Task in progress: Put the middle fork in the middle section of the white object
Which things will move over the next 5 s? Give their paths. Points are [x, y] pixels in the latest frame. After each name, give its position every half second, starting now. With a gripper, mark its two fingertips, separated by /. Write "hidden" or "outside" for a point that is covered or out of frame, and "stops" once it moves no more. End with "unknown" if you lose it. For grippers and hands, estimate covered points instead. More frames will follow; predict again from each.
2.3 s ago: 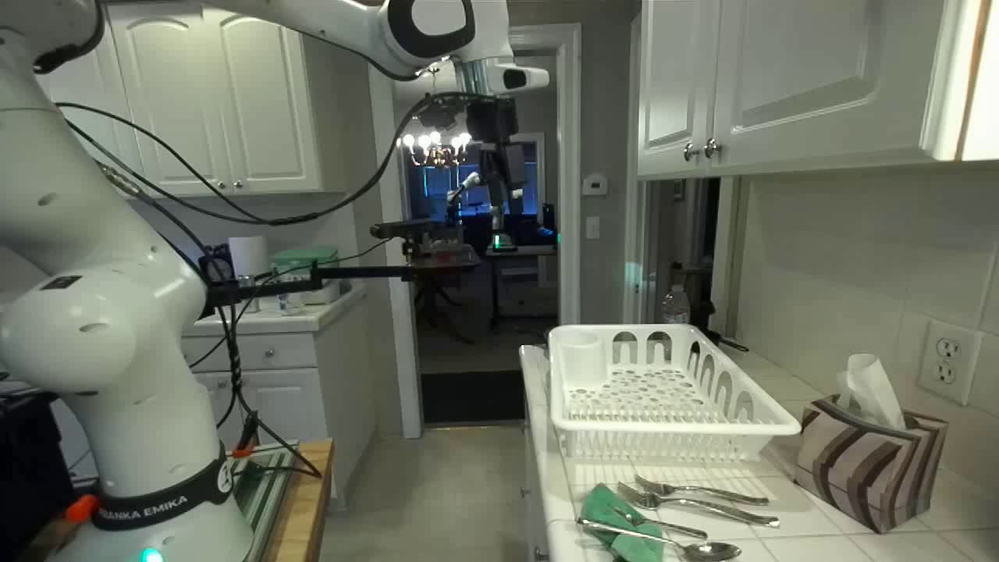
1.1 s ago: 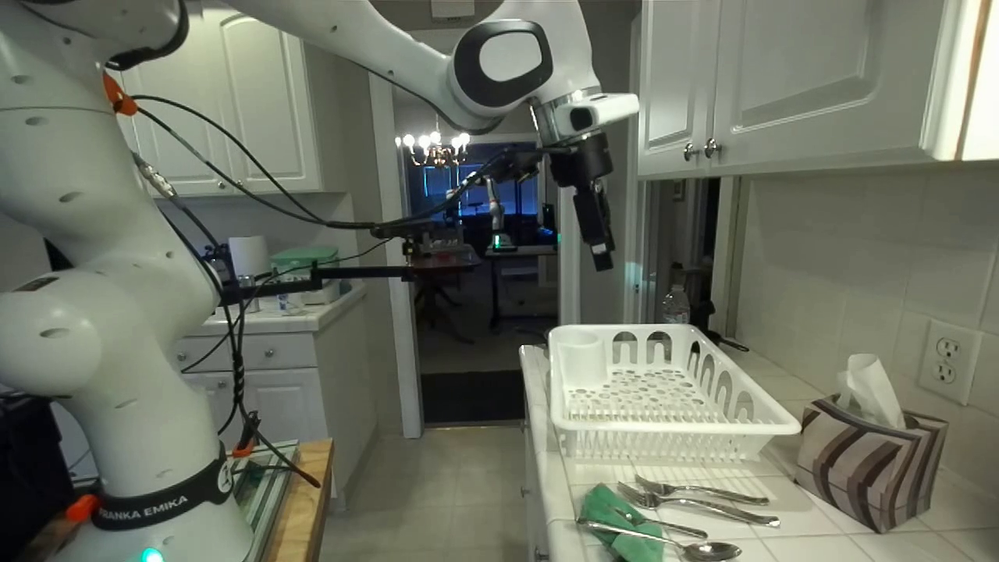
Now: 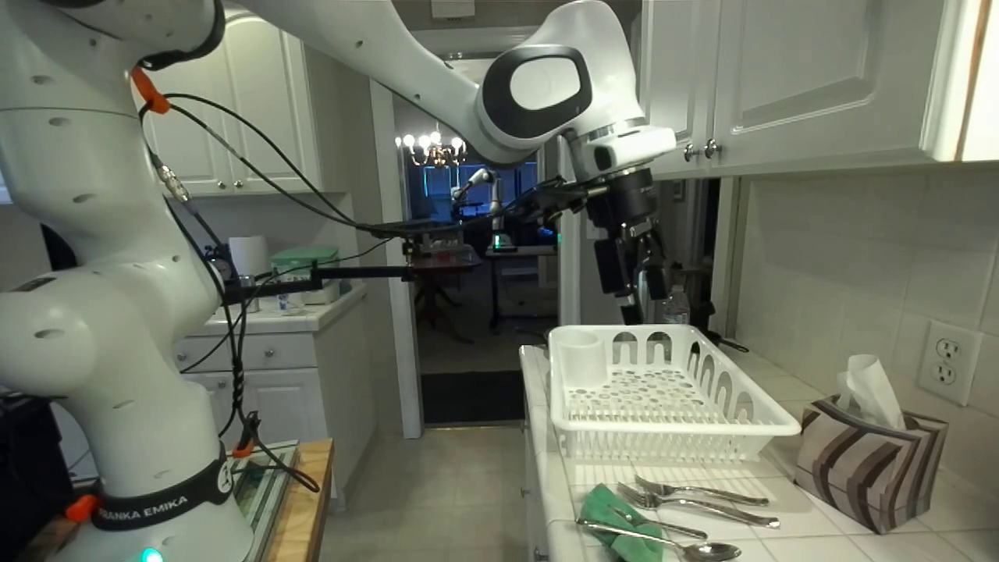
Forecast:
gripper: [639, 323]/[663, 300] [658, 360]/[682, 334] [715, 418]/[723, 380] [736, 446]/[735, 405] [729, 480]/[732, 436] [722, 499]/[714, 452] [723, 512]/[711, 462] [725, 523]/[709, 470] [738, 530]/[715, 476] [733, 546]/[715, 486] outside/[718, 502]

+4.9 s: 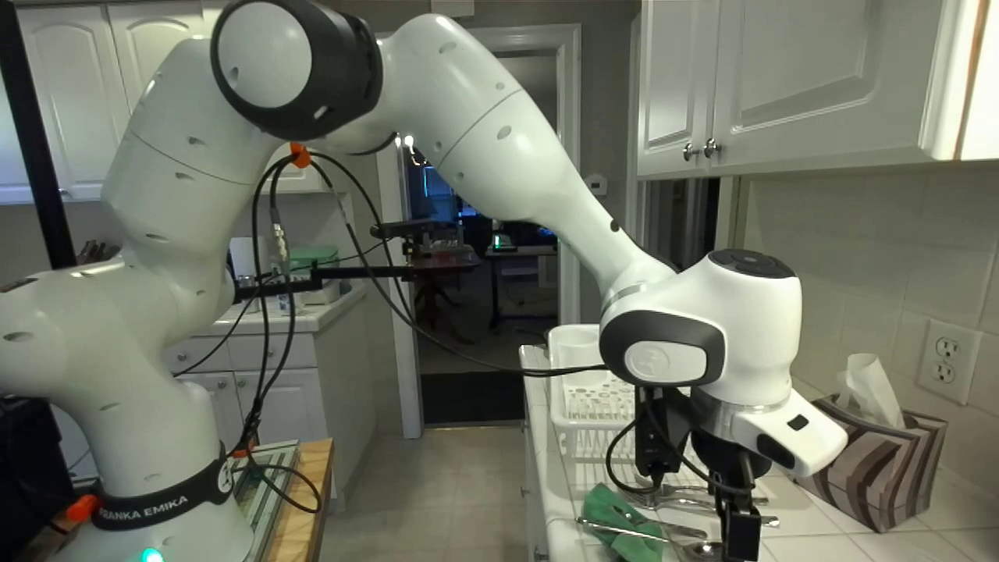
gripper: outside/[718, 500] [736, 560]/[721, 497] [749, 559]/[730, 497] [771, 554]/[740, 496] [779, 553]/[742, 496] [774, 560]/[735, 503] outside/[738, 511] outside/[745, 520] outside/[745, 517] [788, 558]/[740, 505] [782, 560]/[736, 508]

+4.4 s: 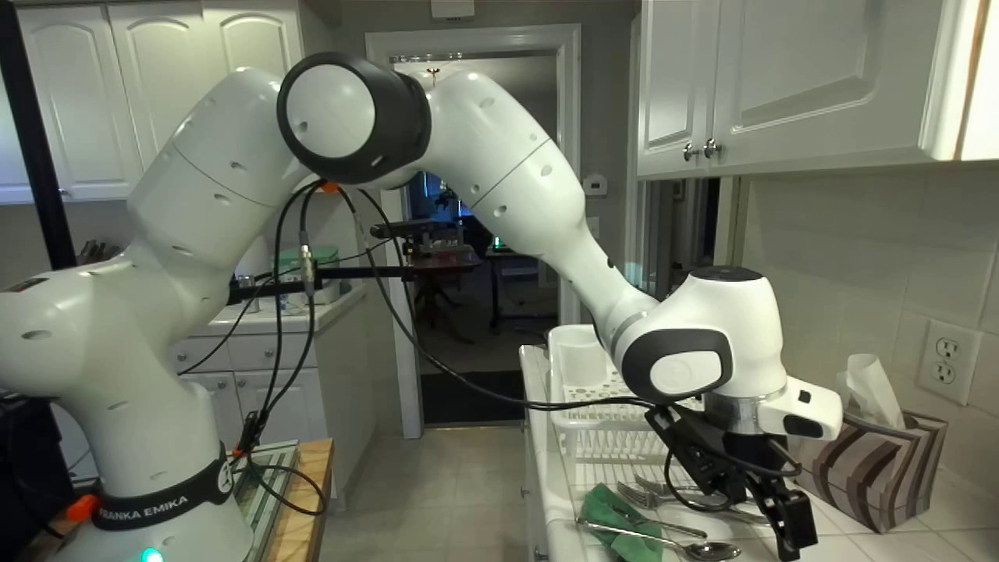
silver fork: [696, 506] [697, 509] [697, 513] [699, 517] [701, 522] [704, 527] stops
gripper: [789, 559]/[741, 506] [782, 560]/[736, 508] outside/[740, 513] outside/[746, 529] outside/[764, 526] outside/[750, 510] outside/[745, 526] outside/[739, 517] outside/[743, 536] [754, 548]/[750, 540] [755, 540]/[755, 540]

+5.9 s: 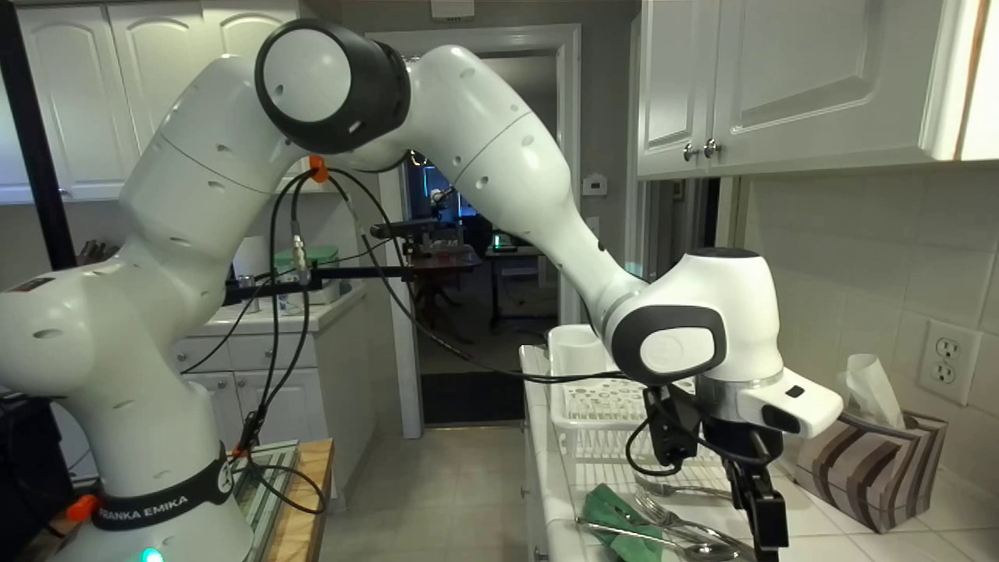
silver fork: [706, 531] [706, 531] [706, 531] [706, 531] [706, 531] [706, 531] [706, 531] [707, 534] [714, 540] [733, 540] [764, 512]
gripper: [767, 560]/[745, 512] outside/[737, 512] outside/[727, 519] outside/[718, 521] outside/[717, 522] outside/[726, 528] outside/[729, 521] outside/[734, 539] [748, 560]/[744, 551] [757, 560]/[753, 550] [790, 533]/[785, 522]

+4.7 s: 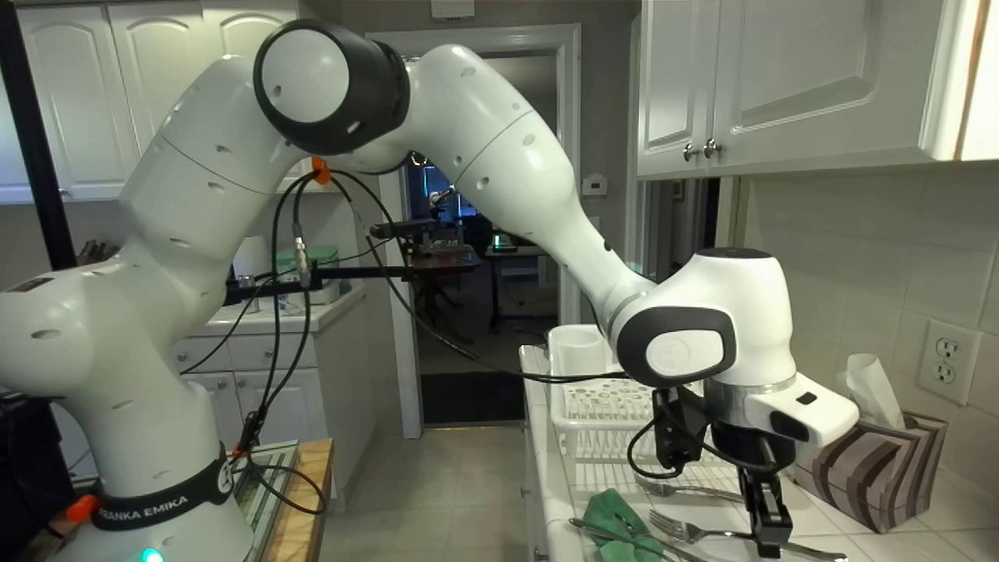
silver fork: [746, 537] [768, 500] [724, 461] [694, 432] [674, 398] [663, 371] [656, 352] [652, 337] [644, 324] [634, 312] [629, 306]
gripper: [769, 556]/[765, 545] [788, 517]/[783, 506] [745, 479]/[742, 469] [716, 453]/[714, 444] [692, 413]/[690, 405] [679, 381]/[677, 375] [674, 360]/[671, 355] [671, 341]/[668, 336] [661, 334]/[657, 329] [650, 311]/[647, 306] [641, 305]/[639, 300]

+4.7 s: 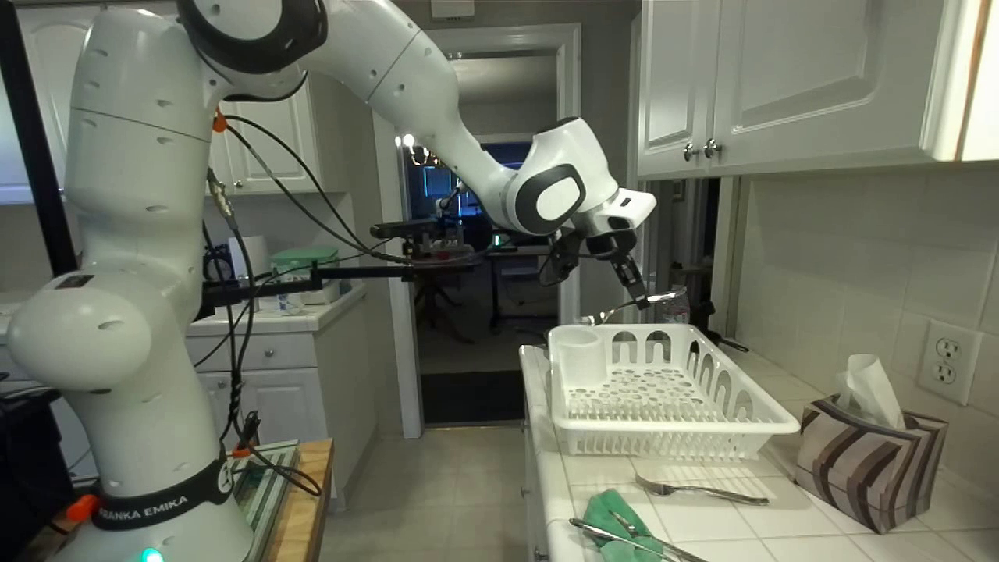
silver fork: [629, 306] [629, 305] [629, 305] [629, 302] [628, 297] [628, 291] [627, 286] [628, 283] [628, 285] [624, 293] [617, 301]
gripper: [645, 307]/[643, 302] [638, 305]/[636, 301] [639, 305]/[637, 301] [639, 305]/[637, 301] [644, 298]/[642, 294] [638, 291]/[637, 287] [636, 283]/[635, 279] [631, 284]/[629, 281] [632, 285]/[630, 281] [629, 292]/[628, 289] [622, 299]/[621, 296]

